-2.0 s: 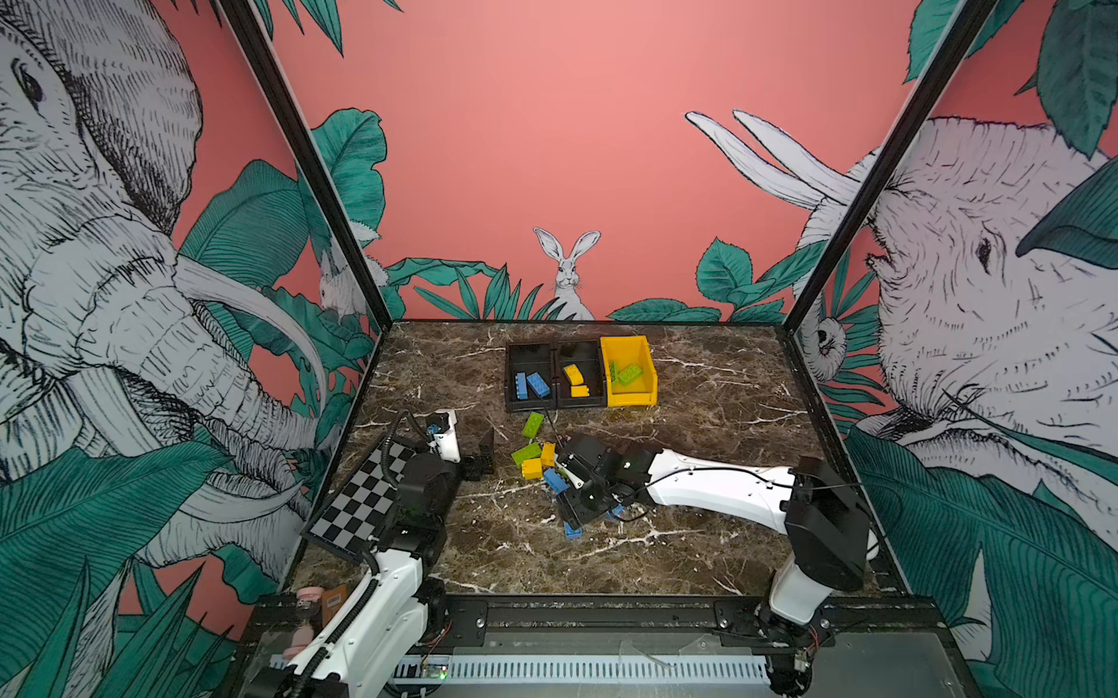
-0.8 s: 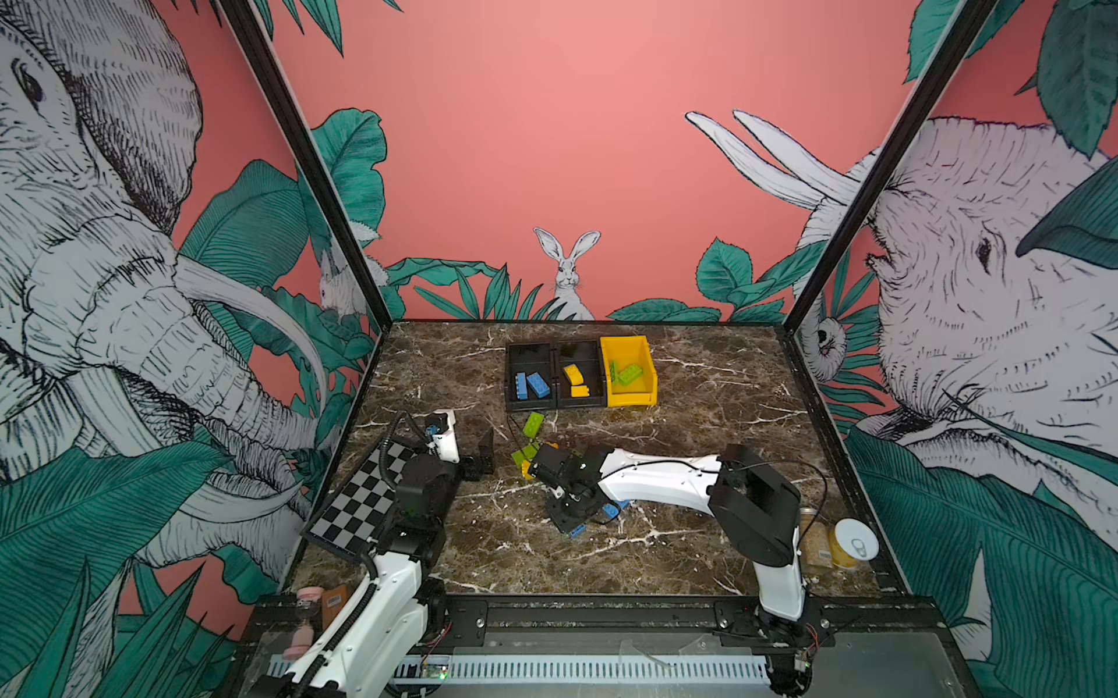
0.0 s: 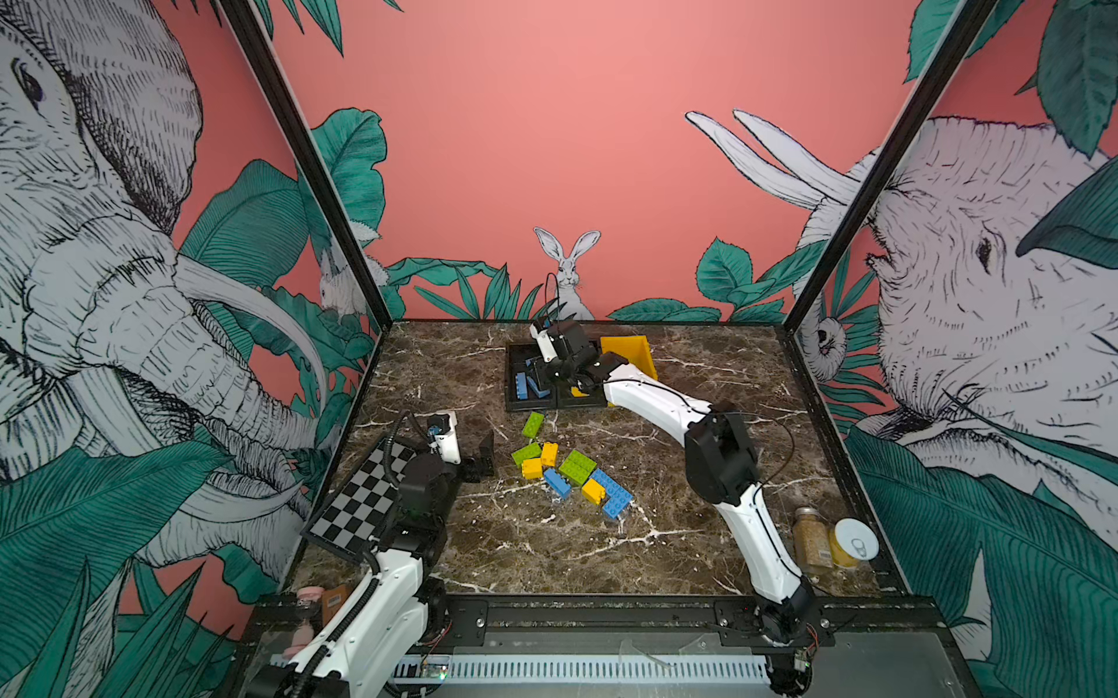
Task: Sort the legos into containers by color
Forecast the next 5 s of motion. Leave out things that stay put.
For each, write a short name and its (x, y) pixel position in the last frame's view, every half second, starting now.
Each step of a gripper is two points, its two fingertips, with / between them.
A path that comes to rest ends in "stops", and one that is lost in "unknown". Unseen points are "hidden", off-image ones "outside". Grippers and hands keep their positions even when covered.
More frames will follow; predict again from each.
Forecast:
yellow lego brick: (594, 492) (594, 492) (594, 492) (594, 492) hidden (594, 492) hidden hidden (587, 408) hidden hidden
robot's right gripper: (527, 372)/(536, 369) (522, 362)/(531, 359) (527, 375)/(547, 368) (589, 417)/(613, 406) (589, 486)/(609, 470) (578, 495)/(595, 480) (582, 500)/(593, 489) (585, 498)/(594, 490) (586, 441)/(595, 436) (574, 372)/(582, 369) (570, 355)/(588, 350)

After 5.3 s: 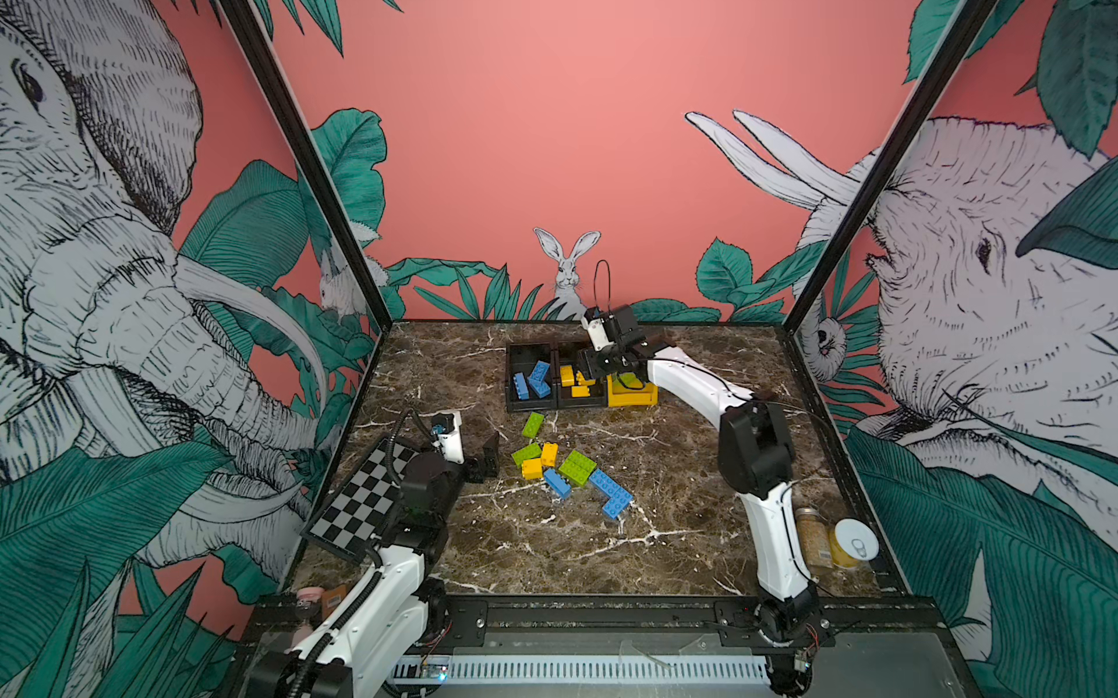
blue lego brick: (606, 483) (606, 483) (606, 483) (606, 483) hidden hidden hidden (542, 370) (531, 367) hidden hidden
robot's right gripper: (574, 363)/(594, 358) (617, 434)/(639, 420) (621, 464)/(641, 446) (599, 482)/(617, 462) (595, 493)/(608, 477) (599, 482)/(607, 475) (591, 428)/(600, 422) (545, 379)/(554, 374) (517, 368)/(526, 365) (505, 363)/(523, 355) (551, 388)/(574, 376)

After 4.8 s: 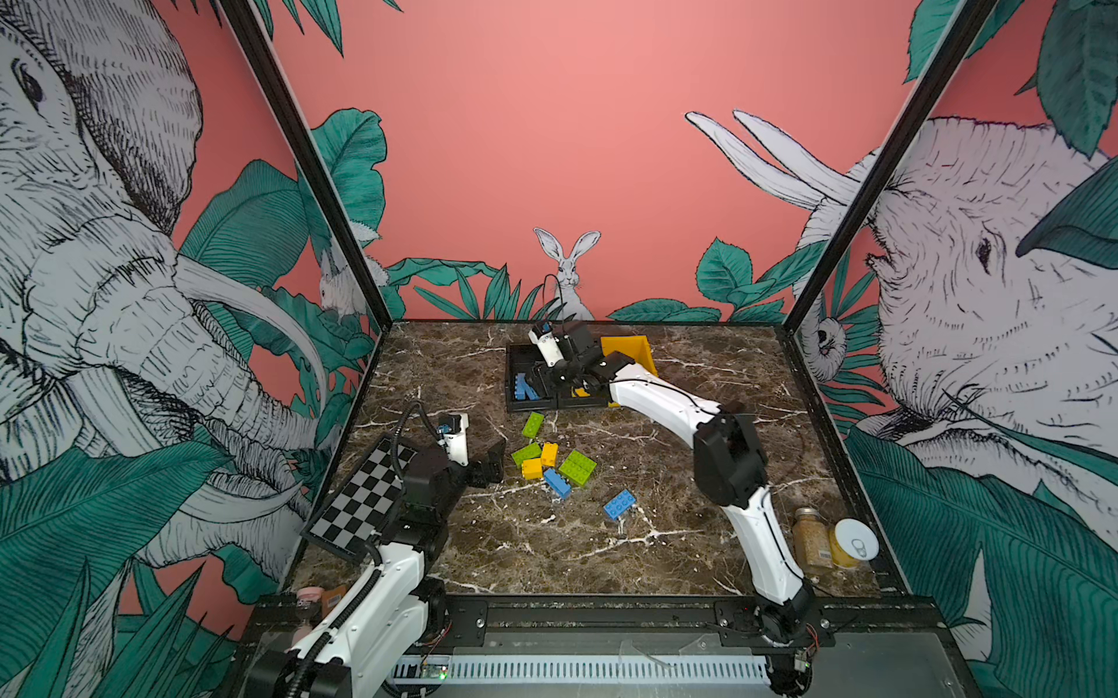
blue lego brick: (618, 504) (618, 504) (618, 504) hidden hidden hidden hidden hidden hidden hidden (526, 368)
robot's right gripper: (523, 379)/(543, 370) (603, 450)/(628, 434) (604, 503)/(630, 483) (609, 518)/(634, 498) (607, 516)/(631, 497) (609, 512)/(629, 497) (586, 469)/(606, 454) (526, 391)/(545, 380) (520, 362)/(539, 355) (512, 368)/(536, 359) (554, 391)/(572, 384)

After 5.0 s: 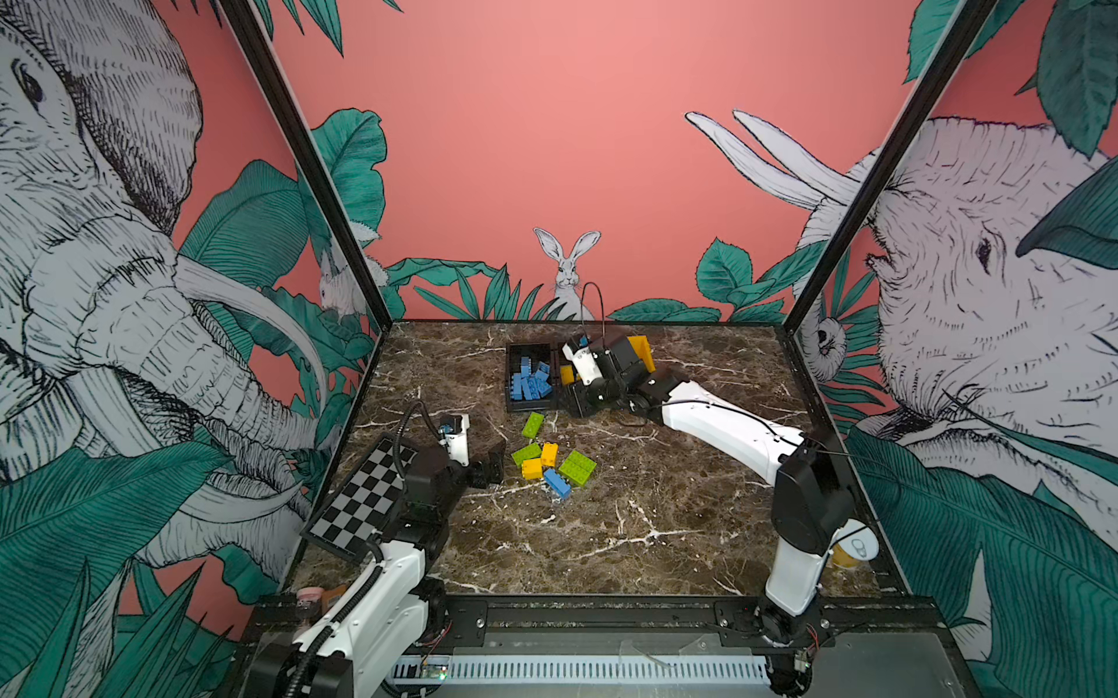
green lego brick: (582, 462) (582, 462) (582, 462) (582, 462) (583, 463) (602, 468) hidden (610, 468) (631, 440) (633, 403) (632, 367)
robot's right gripper: (556, 399)/(574, 392) (545, 451)/(565, 441) (560, 463)/(577, 453) (580, 461)/(595, 455) (584, 463)/(600, 457) (615, 468)/(636, 460) (601, 476)/(620, 461) (603, 472)/(616, 463) (626, 451)/(634, 447) (634, 372)/(642, 370) (622, 362)/(634, 361)

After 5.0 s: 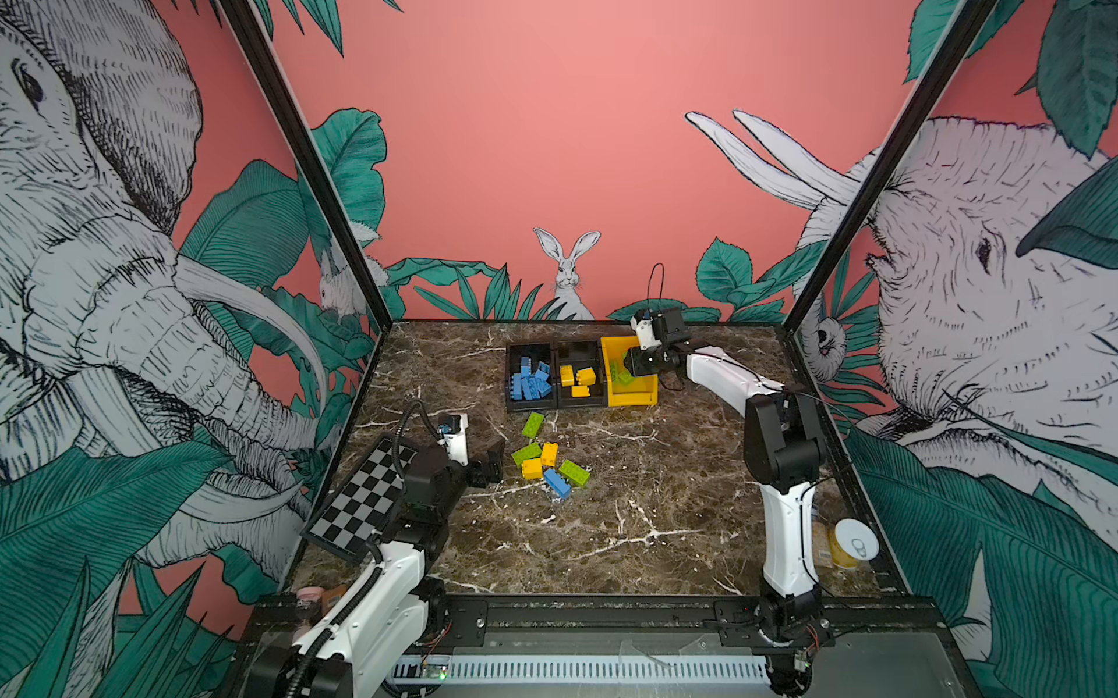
green lego brick: (573, 473) (573, 473) (573, 473) (573, 473) (575, 472) (601, 450) (628, 411) (630, 374) stops
robot's left gripper: (464, 440)/(504, 442) (464, 440)/(504, 442) (464, 440)/(504, 442) (464, 440)/(504, 442) (464, 440)/(504, 442) (466, 435)/(506, 436) (495, 420)/(536, 426) (503, 414)/(544, 422) (506, 411)/(544, 419) (520, 418)/(551, 427) (517, 427)/(544, 434)
robot's right gripper: (623, 363)/(633, 362) (621, 371)/(640, 368) (580, 457)/(596, 443) (577, 487)/(591, 470) (572, 480)/(582, 468) (603, 465)/(611, 459) (632, 396)/(641, 394) (627, 367)/(636, 367) (622, 363)/(643, 362) (653, 396)/(677, 390) (658, 417)/(684, 407)

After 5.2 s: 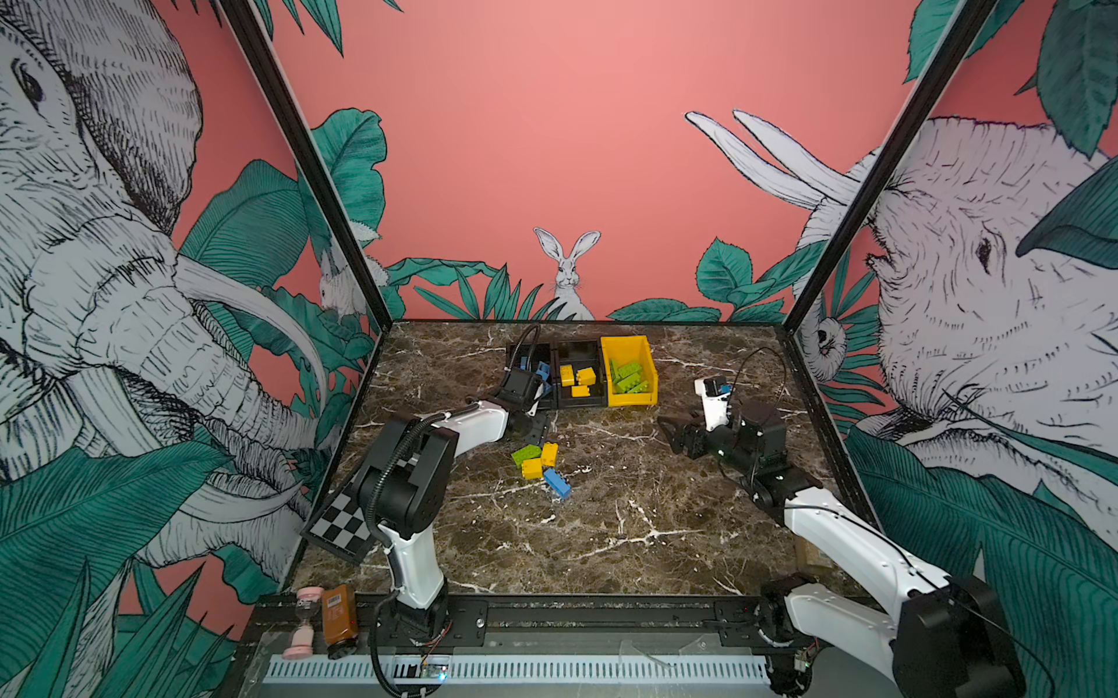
robot's left gripper: (517, 426)/(543, 433) (523, 425)/(545, 432) (530, 425)/(542, 429) (542, 406)/(553, 411) (603, 357)/(613, 362) (629, 335)/(639, 339) (625, 342)/(643, 351) (595, 353)/(617, 365) (537, 431)/(562, 442) (543, 440)/(567, 449) (543, 447)/(563, 453)
robot's right gripper: (658, 419)/(684, 410) (655, 422)/(679, 411) (656, 423)/(680, 413) (667, 427)/(696, 424) (675, 432)/(705, 432) (682, 432)/(716, 433) (680, 434)/(713, 433) stops

